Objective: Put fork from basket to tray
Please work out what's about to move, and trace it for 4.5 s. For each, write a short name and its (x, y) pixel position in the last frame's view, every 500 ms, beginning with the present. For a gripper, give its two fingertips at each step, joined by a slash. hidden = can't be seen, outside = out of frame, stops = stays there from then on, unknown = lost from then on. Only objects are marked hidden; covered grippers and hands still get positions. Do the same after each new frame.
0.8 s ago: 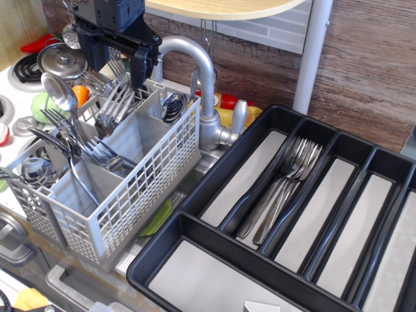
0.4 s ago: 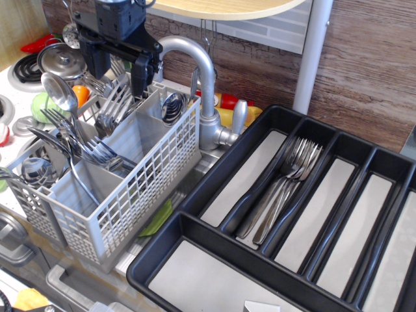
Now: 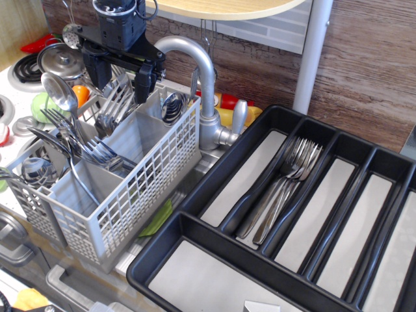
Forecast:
large silver fork: (102, 133) (102, 133) (102, 133) (111, 95) (159, 39) (200, 38) (224, 70) (248, 101) (264, 127) (259, 158)
black robot gripper: (101, 88)/(141, 103) (101, 107)/(130, 117) (100, 110)/(126, 119) (110, 54)/(136, 63) outside outside outside (248, 51)/(278, 49) (255, 75)/(286, 72) (253, 108)/(280, 106)

